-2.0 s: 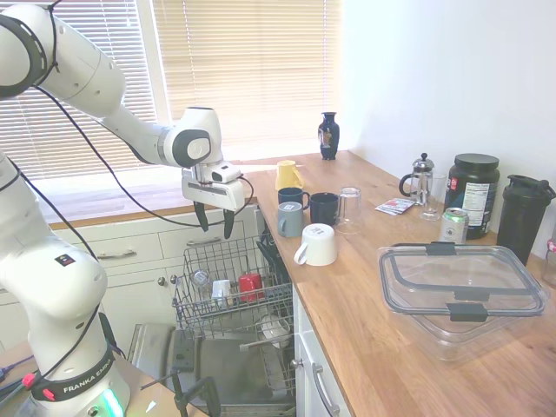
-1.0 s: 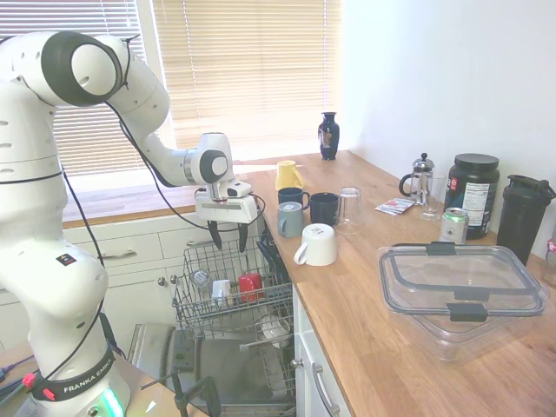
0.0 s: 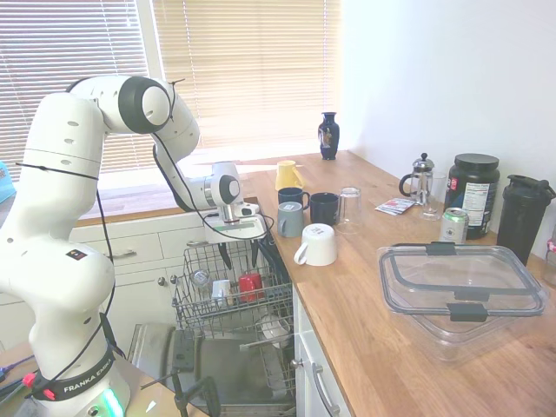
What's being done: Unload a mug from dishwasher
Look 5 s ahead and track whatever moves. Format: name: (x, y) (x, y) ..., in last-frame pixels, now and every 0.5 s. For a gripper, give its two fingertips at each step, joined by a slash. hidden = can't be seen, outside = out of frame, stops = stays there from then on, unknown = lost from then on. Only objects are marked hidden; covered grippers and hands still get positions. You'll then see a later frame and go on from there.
red mug: (250, 288) (250, 288) (250, 288) (250, 288) (250, 288) (250, 288) (250, 287) (251, 286) (251, 283) (250, 279) (249, 273)
gripper: (255, 264)/(232, 266) (260, 274)/(237, 278) (262, 280)/(240, 285) (266, 288)/(244, 293) (267, 290)/(245, 295) (267, 290)/(245, 295) (263, 291)/(244, 295) (258, 291)/(247, 294) (253, 292)/(252, 293) (253, 290)/(252, 290) (251, 277)/(249, 277)

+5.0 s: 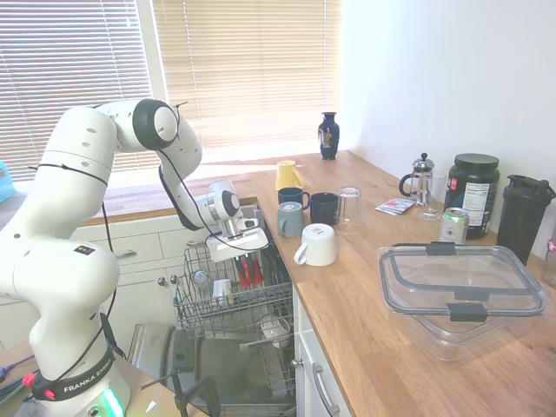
red mug: (249, 273) (238, 258) (237, 240) (240, 217) (241, 212) (245, 220) (255, 227) (268, 239) (278, 236) (286, 236) (290, 235)
gripper: (251, 277)/(249, 277) (239, 261)/(237, 261) (237, 245)/(235, 245) (237, 225)/(236, 226) (236, 220)/(235, 220) (239, 229)/(237, 228) (247, 236)/(246, 236) (259, 248)/(257, 247) (267, 244)/(266, 243) (279, 243)/(278, 242) (291, 239)/(290, 238)

